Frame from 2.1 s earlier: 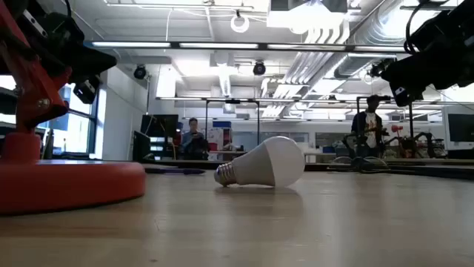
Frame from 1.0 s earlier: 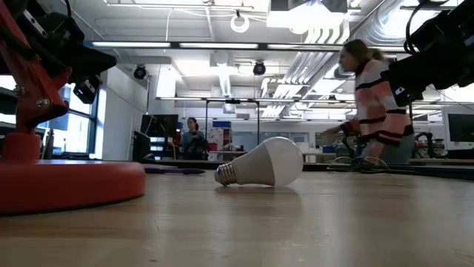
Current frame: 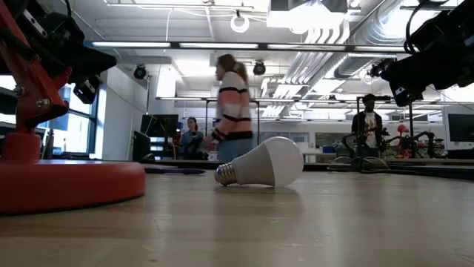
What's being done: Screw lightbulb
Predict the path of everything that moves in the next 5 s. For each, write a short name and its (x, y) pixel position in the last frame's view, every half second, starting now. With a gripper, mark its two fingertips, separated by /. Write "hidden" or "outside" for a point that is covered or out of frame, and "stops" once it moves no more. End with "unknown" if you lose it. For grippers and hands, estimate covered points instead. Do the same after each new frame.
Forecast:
red desk lamp: (46, 141) (46, 141) (46, 141) (46, 141) (46, 141) (46, 141) (46, 141) (46, 141) (46, 141) (47, 141) (62, 147)
left gripper: (114, 59)/(116, 62) (113, 27)/(116, 30) (111, 8)/(114, 10) outside outside outside outside outside outside outside outside
right gripper: (380, 76)/(383, 73) (380, 76)/(383, 73) (379, 76)/(382, 74) (378, 78)/(381, 75) outside outside (301, 16)/(305, 17) (310, 25)/(313, 27) (312, 27)/(315, 29) stops

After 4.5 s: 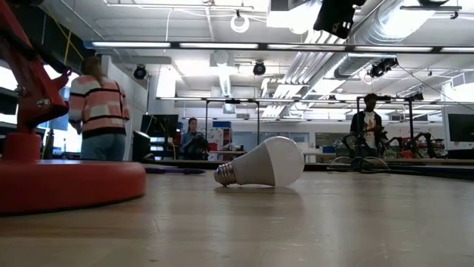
white light bulb: (265, 163) (265, 163) (265, 163) (265, 163) (265, 163) (265, 163) (268, 163) (277, 163) (284, 162) (286, 162) (290, 162)
red desk lamp: (47, 141) (62, 147) (74, 151) (76, 151) (77, 151) (82, 150) (110, 145) (159, 135) (189, 131) (194, 131) (199, 130)
black cord with inline switch: hidden hidden hidden hidden hidden hidden (14, 154) (12, 162) (38, 169) (46, 173) (59, 170)
left gripper: outside outside outside outside outside outside outside (101, 194)/(113, 191) (120, 180)/(131, 177) (166, 188)/(178, 186) (201, 190)/(210, 191)
right gripper: (313, 29)/(317, 30) (312, 29)/(316, 30) (314, 30)/(318, 31) (327, 34)/(331, 36) (332, 36)/(337, 39) (332, 37)/(336, 39) (332, 34)/(336, 36) (337, 28)/(342, 31) (346, 23)/(351, 26) stops

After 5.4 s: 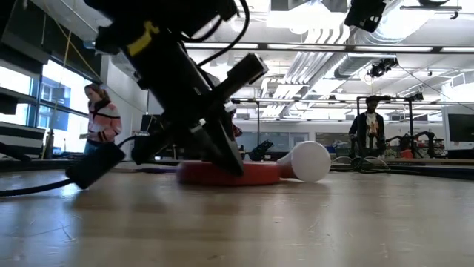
white light bulb: (304, 162) (312, 162) (304, 162) (296, 162) (291, 162) (300, 162) (310, 162) (307, 162) (285, 162) (262, 161) (265, 161)
red desk lamp: (211, 126) (213, 125) (183, 128) (154, 131) (124, 135) (134, 135) (143, 136) (166, 138) stops
black cord with inline switch: (95, 165) (104, 165) (84, 122) (63, 79) (46, 56) (41, 79) (52, 88) (56, 86) (22, 103) (11, 157) (10, 158)
left gripper: (236, 174)/(242, 175) (222, 184)/(229, 184) (198, 147)/(205, 146) (174, 110)/(180, 109) (159, 87)/(166, 85) (152, 117)/(160, 116) (139, 126)/(147, 125) (95, 143)/(104, 142) (30, 141)/(39, 139) outside outside
right gripper: (344, 23)/(349, 25) (344, 23)/(349, 25) (336, 31)/(340, 33) (327, 39)/(332, 41) (319, 48)/(324, 50) (319, 49)/(323, 50) (317, 48)/(322, 50) (315, 47)/(320, 48) (317, 48)/(322, 50) (325, 52)/(329, 53) (333, 55)/(338, 56)

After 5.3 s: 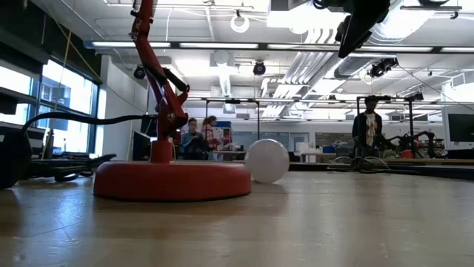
white light bulb: (267, 161) (291, 162) (296, 162) (281, 161) (269, 161) (267, 161) (268, 161) (271, 161) stops
red desk lamp: (165, 138) (165, 138) (168, 137) (183, 128) (188, 124) (188, 123) (190, 122) stops
black cord with inline switch: (9, 158) (9, 158) (11, 158) (53, 162) (70, 162) (72, 162) (80, 163) (92, 164) stops
left gripper: outside (70, 163)/(80, 162) (115, 184)/(125, 182) (179, 180)/(186, 178) (186, 167)/(193, 166) (187, 171)/(193, 170) (195, 182)/(201, 182) (199, 132)/(205, 131) (180, 60)/(186, 58) (165, 55)/(171, 52) (150, 49)/(155, 46)
right gripper: (338, 56)/(343, 58) (334, 59)/(339, 61) (331, 59)/(335, 62) (331, 59)/(335, 62) (331, 59)/(335, 62) (331, 59)/(335, 62) (330, 59)/(335, 62) (321, 52)/(326, 53) (294, 39)/(304, 50) (277, 80)/(303, 95) (259, 122)/(301, 139)

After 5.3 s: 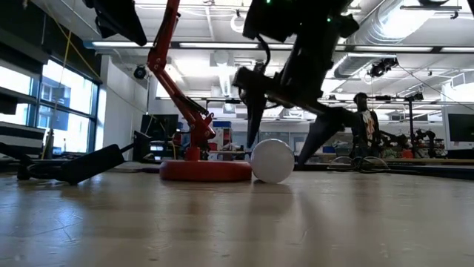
right gripper: (249, 148)/(300, 165) (253, 157)/(300, 167) (257, 165)/(301, 168) outside outside outside outside outside outside outside outside

